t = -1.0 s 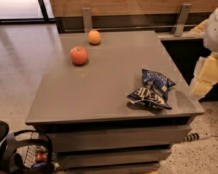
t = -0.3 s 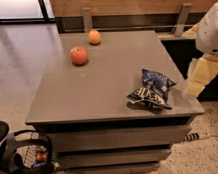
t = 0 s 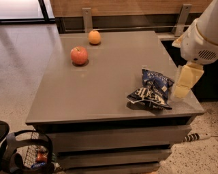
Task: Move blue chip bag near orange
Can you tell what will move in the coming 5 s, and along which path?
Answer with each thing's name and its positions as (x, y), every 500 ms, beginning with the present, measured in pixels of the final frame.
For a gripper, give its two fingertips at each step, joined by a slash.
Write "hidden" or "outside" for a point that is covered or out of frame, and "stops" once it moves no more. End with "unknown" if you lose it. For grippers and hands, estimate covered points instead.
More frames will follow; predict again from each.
blue chip bag: (153, 90) (153, 90) (153, 90) (153, 92) (152, 92) (151, 92) (151, 89) (151, 86) (153, 69) (153, 48) (148, 32)
robot gripper: (175, 99)/(172, 45) (163, 104)/(160, 55) (152, 111)/(150, 66) (149, 108)/(148, 71) (147, 104)/(147, 76) (146, 100)/(147, 81) (146, 97)/(147, 82) (146, 92)/(147, 80) (149, 75)/(150, 63) (149, 54)/(149, 43) (145, 38)/(144, 27)

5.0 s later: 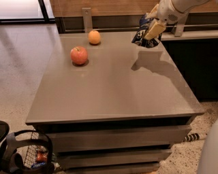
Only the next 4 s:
blue chip bag: (148, 32) (138, 30) (131, 34) (128, 36) (128, 37) (126, 35) (125, 34) (124, 35) (123, 35)
robot gripper: (145, 38)/(144, 27) (136, 36)/(135, 25) (129, 39)/(128, 29) (125, 41)/(125, 31) (124, 41)/(124, 32) (122, 40)/(123, 31) (121, 39)/(122, 30) (121, 40)/(121, 31) (120, 40)/(120, 31)

